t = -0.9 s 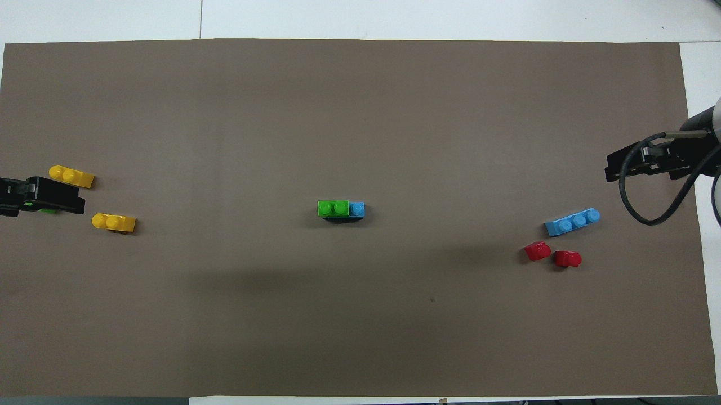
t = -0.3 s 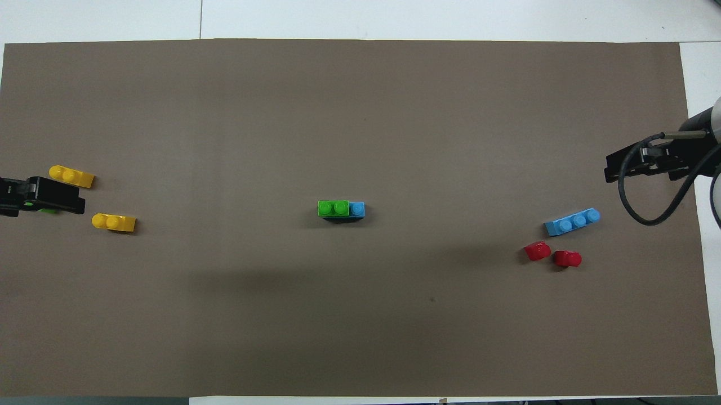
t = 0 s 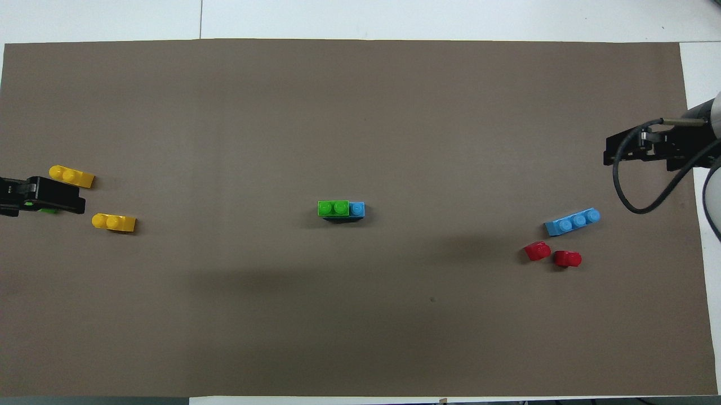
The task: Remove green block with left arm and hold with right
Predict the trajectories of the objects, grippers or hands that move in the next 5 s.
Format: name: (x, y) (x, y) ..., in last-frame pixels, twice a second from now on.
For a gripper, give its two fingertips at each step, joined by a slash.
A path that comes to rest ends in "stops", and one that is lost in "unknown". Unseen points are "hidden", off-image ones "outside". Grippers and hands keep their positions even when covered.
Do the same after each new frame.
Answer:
robot's left gripper: (77, 205)/(15, 208) (79, 206)/(17, 209) (147, 195)/(90, 217) (214, 186)/(185, 235) (255, 188)/(246, 240) (299, 188)/(300, 235) (313, 188)/(318, 232) (316, 188)/(323, 229) (318, 187)/(325, 228) (323, 195)/(327, 220) (324, 200)/(326, 214)
robot's right gripper: (669, 164)/(609, 159) (555, 186)/(515, 148) (460, 196)/(450, 152) (402, 206)/(397, 165) (375, 215)/(373, 177) (365, 222)/(364, 184) (358, 227)/(357, 191) (354, 216)/(354, 202) stops

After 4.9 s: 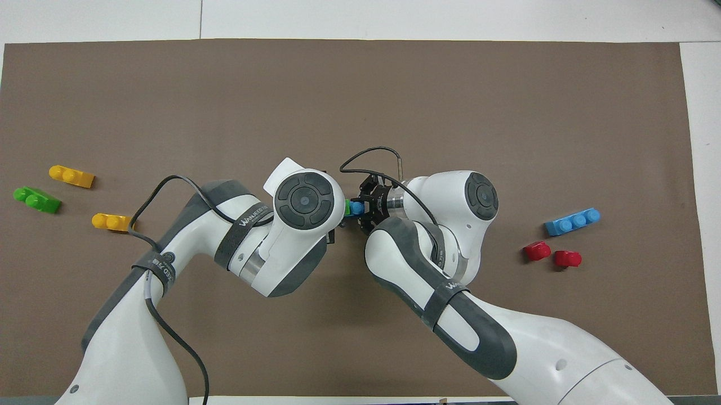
green block: (333, 208) (329, 204) (270, 183) (189, 171) (151, 164) (143, 163) (139, 159) stops
long blue block: (344, 210) (343, 206) (352, 188) (460, 153) (518, 168) (536, 181) stops
robot's left gripper: (324, 200)/(326, 215) (313, 193)/(315, 208) (257, 175)/(258, 192) (179, 159)/(176, 175) (143, 152)/(139, 167) (136, 151)/(132, 165) (131, 148)/(127, 161) (137, 138)/(126, 170) (142, 120)/(115, 153) (125, 130)/(76, 149) (95, 158)/(33, 166)
robot's right gripper: (355, 216)/(354, 201) (354, 213)/(354, 198) (366, 195)/(366, 180) (474, 158)/(473, 143) (542, 173)/(540, 158) (548, 187)/(546, 173) (550, 190)/(545, 159) (577, 172)/(560, 129) (622, 172)/(572, 149) (649, 182)/(590, 177) (662, 177)/(600, 178)

